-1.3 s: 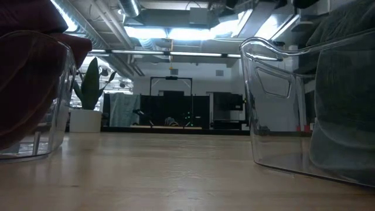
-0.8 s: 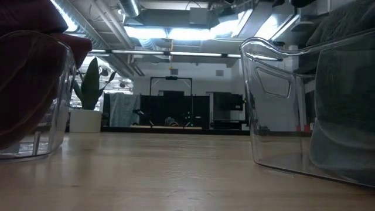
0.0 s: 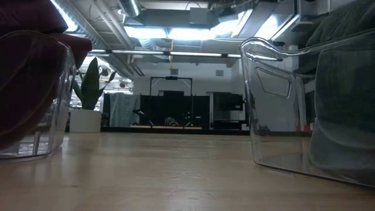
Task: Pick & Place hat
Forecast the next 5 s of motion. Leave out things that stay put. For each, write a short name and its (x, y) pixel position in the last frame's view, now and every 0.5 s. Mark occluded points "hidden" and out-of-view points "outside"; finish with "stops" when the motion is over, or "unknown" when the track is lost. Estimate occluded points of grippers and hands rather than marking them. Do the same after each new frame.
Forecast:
dark green cap: (348, 70) (348, 70) (348, 70) (348, 70) (348, 70) (348, 70) (348, 70) (348, 69) (349, 63) (350, 57) (350, 52)

